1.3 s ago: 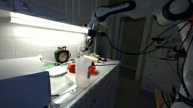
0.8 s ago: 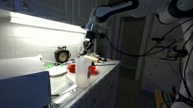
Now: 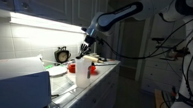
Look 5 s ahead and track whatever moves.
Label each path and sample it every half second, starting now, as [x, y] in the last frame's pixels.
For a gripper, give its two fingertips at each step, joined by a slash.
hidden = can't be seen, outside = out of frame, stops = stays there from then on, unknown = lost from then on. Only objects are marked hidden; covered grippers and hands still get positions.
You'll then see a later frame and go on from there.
black measuring spoon: [80, 56] [81, 57] [81, 56] [81, 54] [84, 54] [90, 53] [95, 52] [97, 56] [94, 60] [93, 63] [92, 65]
gripper: [81, 57]/[81, 57] [82, 57]/[82, 58] [82, 56]/[83, 57] [82, 54]/[83, 55] [85, 55]/[85, 55] [90, 54]/[90, 54] [96, 52]/[96, 52] [99, 55]/[99, 55] [95, 59]/[96, 59] [93, 62]/[93, 63] [91, 64]/[91, 65]

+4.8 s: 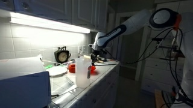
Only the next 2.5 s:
black measuring spoon: [92, 64] [91, 66] hidden hidden hidden [89, 58]
gripper: [92, 64]/[92, 64] [90, 66]/[90, 66] [90, 69]/[90, 69] [88, 67]/[89, 69] [87, 59]/[88, 63] [91, 55]/[89, 58]

